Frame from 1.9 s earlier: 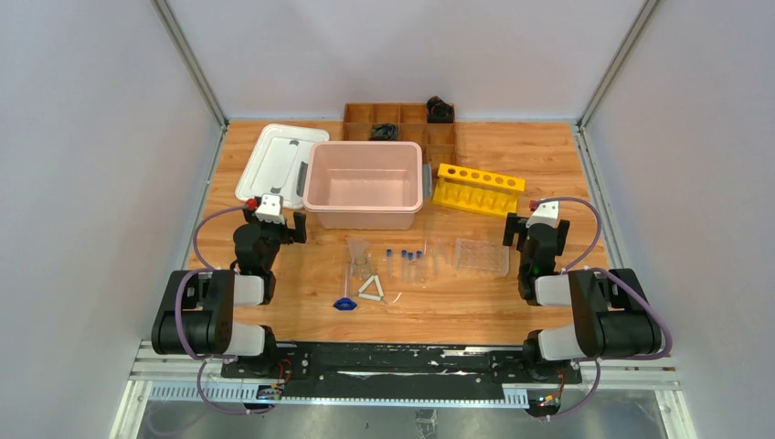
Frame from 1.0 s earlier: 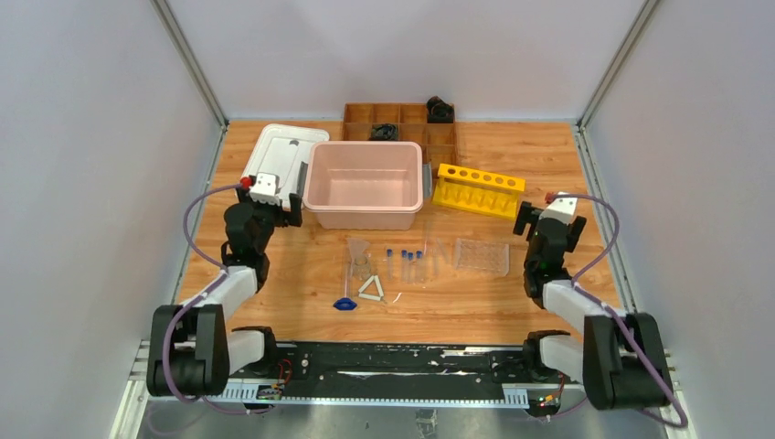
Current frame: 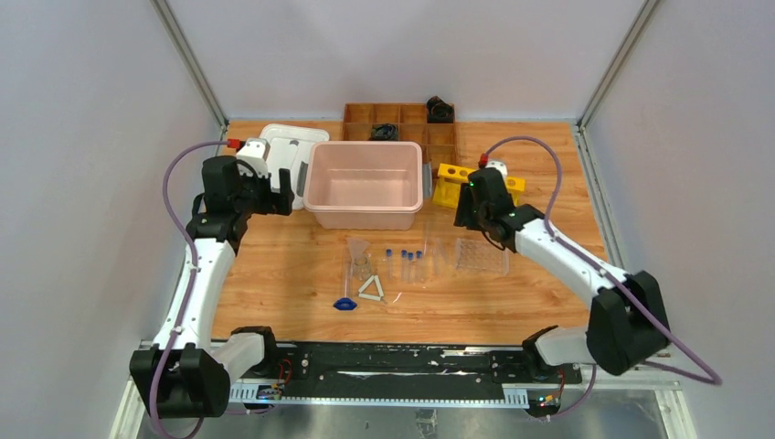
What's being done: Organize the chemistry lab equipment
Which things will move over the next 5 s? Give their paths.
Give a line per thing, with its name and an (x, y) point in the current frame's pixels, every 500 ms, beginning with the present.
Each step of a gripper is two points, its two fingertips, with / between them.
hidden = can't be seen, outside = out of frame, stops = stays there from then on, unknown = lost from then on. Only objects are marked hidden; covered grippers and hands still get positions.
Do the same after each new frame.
clear glass test tube: (427, 238) (427, 238) (427, 238) (427, 238) (427, 240) (429, 242) (433, 241) (442, 235) (375, 189) (349, 188) (344, 186)
robot's left gripper: (257, 189)/(293, 194) (259, 195)/(295, 200) (260, 195)/(296, 200) (263, 191)/(298, 196) (266, 186)/(300, 191) (265, 183)/(300, 189) (267, 168)/(301, 175) (293, 171)/(323, 185) (312, 179)/(336, 193) (322, 193)/(342, 203) (340, 201)/(354, 209)
robot's right gripper: (458, 216)/(475, 218) (426, 229)/(440, 230) (422, 234)/(429, 235) (423, 233)/(429, 233) (424, 240)/(435, 241) (425, 238)/(432, 239) (426, 235)/(431, 235) (442, 215)/(447, 216) (372, 167)/(377, 167) (343, 167)/(349, 168) (340, 163)/(345, 163)

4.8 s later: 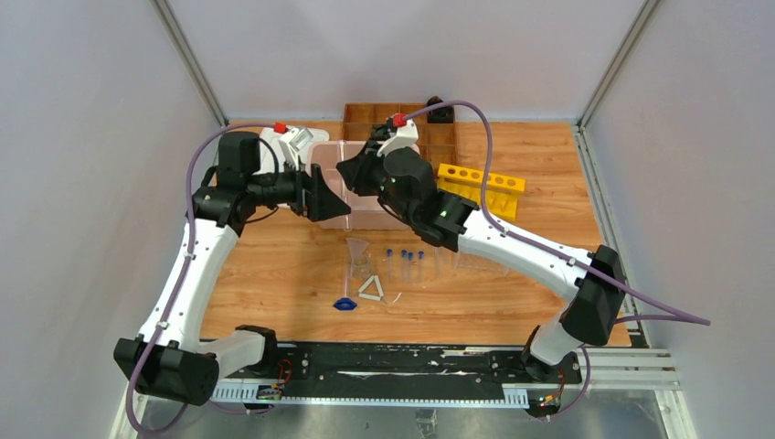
clear glass test tube: (345, 187) (343, 184) (341, 185) (339, 186) (365, 178) (459, 173) (487, 173) (489, 173) hidden hidden hidden
robot's left gripper: (334, 198)/(351, 208) (349, 205)/(354, 208) (349, 205)/(352, 207) (346, 209)/(350, 212) (335, 205)/(353, 220) (298, 196)/(328, 213) (291, 198)/(323, 214) (291, 197)/(321, 214) (293, 198)/(323, 215) stops
robot's right gripper: (340, 165)/(345, 165) (340, 161)/(346, 161) (339, 155)/(365, 158) (334, 174)/(348, 174) (350, 174)/(355, 174) (479, 146)/(486, 145) (495, 146)/(502, 146) (491, 143)/(497, 143) (494, 148)/(500, 148) (493, 148)/(499, 148) (488, 157)/(493, 158)

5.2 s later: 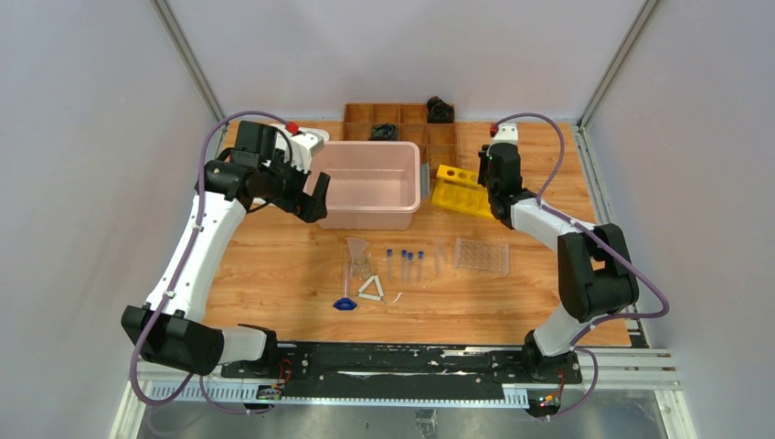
clear glass test tube: (443, 252) (443, 252) (443, 252) (443, 252) (443, 252) (443, 252) (440, 240) (435, 224) (396, 215) (363, 207) (346, 201)
robot's left gripper: (298, 196)/(327, 213) (297, 196)/(326, 213) (296, 195)/(325, 212) (296, 195)/(325, 212) (295, 194)/(325, 212) (294, 194)/(324, 212) (296, 193)/(326, 211) (307, 195)/(334, 213) (332, 208)/(350, 222) (341, 211)/(353, 220) (346, 208)/(351, 211)
robot's right gripper: (486, 164)/(492, 165) (481, 165)/(499, 166) (499, 134)/(514, 137) (439, 203)/(444, 203) (438, 239)/(441, 239) (441, 248)/(446, 248) (440, 243)/(442, 243) (442, 218)/(442, 218) (394, 207)/(394, 207) (349, 191)/(349, 191) (344, 186)/(344, 186)

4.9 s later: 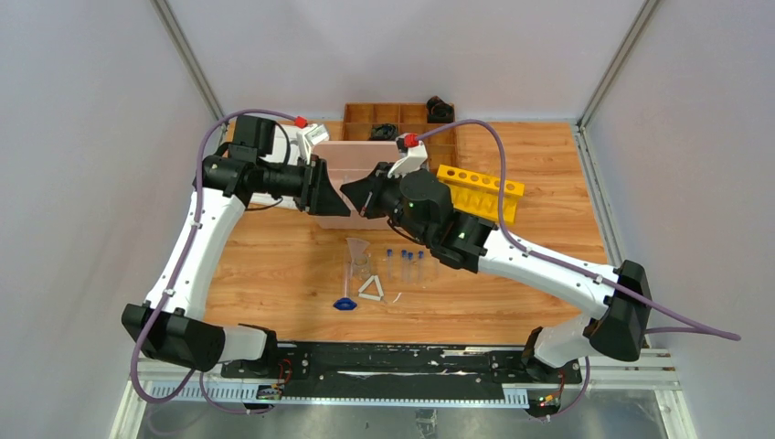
clear glass test tube: (346, 201) (341, 199) (338, 207) (334, 209) (329, 211) hidden hidden hidden hidden hidden hidden
robot's left gripper: (346, 208)/(351, 211) (347, 208)/(349, 210) (337, 215)/(339, 218) (333, 223)/(336, 226) (333, 223)/(336, 226) (328, 218)/(339, 232) (316, 213)/(339, 233) (309, 211)/(335, 229) stops
robot's right gripper: (345, 186)/(345, 186) (337, 185)/(347, 184) (349, 179)/(366, 178) (331, 194)/(346, 192) (327, 201)/(336, 200) (331, 206)/(334, 205) (425, 167)/(429, 167) (466, 173)/(470, 172) stops

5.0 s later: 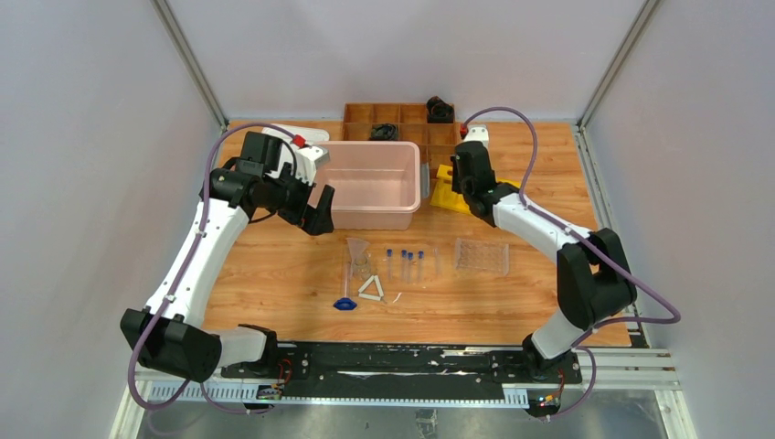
clear glass test tube: (436, 261) (436, 261) (436, 261) (436, 261) (436, 261) (436, 261) (436, 261) (437, 259) (435, 242) (396, 212) (351, 196)
robot's left gripper: (307, 211)/(334, 228) (307, 211)/(334, 228) (306, 211)/(333, 227) (306, 211)/(333, 227) (306, 211)/(333, 227) (305, 211)/(333, 227) (304, 210)/(332, 227) (303, 208)/(331, 226) (306, 205)/(333, 223) (316, 194)/(341, 211) (334, 202)/(348, 214)
robot's right gripper: (461, 175)/(464, 175) (460, 177)/(464, 177) (458, 181)/(462, 180) (458, 186)/(461, 185) (453, 182)/(465, 182) (429, 235)/(436, 234) (430, 259)/(440, 258) (435, 257)/(438, 257) (439, 235)/(442, 235) (383, 195)/(385, 194) (342, 185)/(345, 185)

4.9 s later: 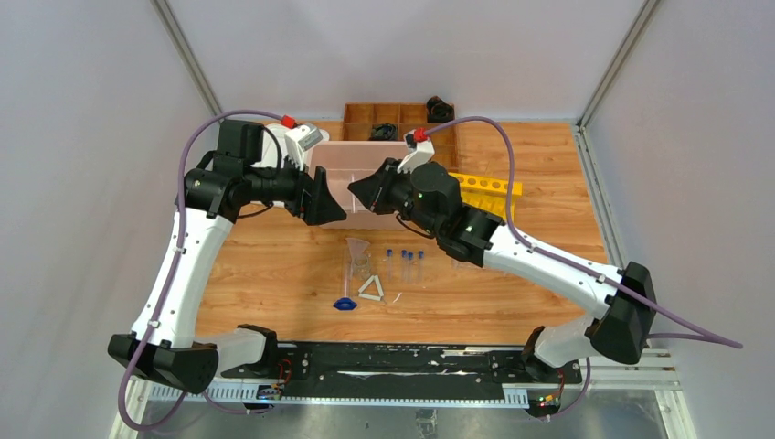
clear glass test tube: (354, 195) (344, 197) (336, 197) (328, 207) (323, 215) (323, 216) hidden hidden hidden hidden hidden
robot's left gripper: (330, 200)/(347, 214) (339, 205)/(347, 211) (339, 206)/(342, 208) (329, 219)/(332, 223) (325, 224)/(328, 229) (324, 224)/(327, 229) (307, 206)/(331, 230) stops
robot's right gripper: (351, 185)/(353, 185) (336, 183)/(338, 183) (333, 182)/(338, 183) (326, 189)/(345, 188) (318, 204)/(334, 202) (326, 209)/(327, 209) (424, 189)/(426, 189) (504, 194)/(506, 195) (503, 191)/(505, 191) stops

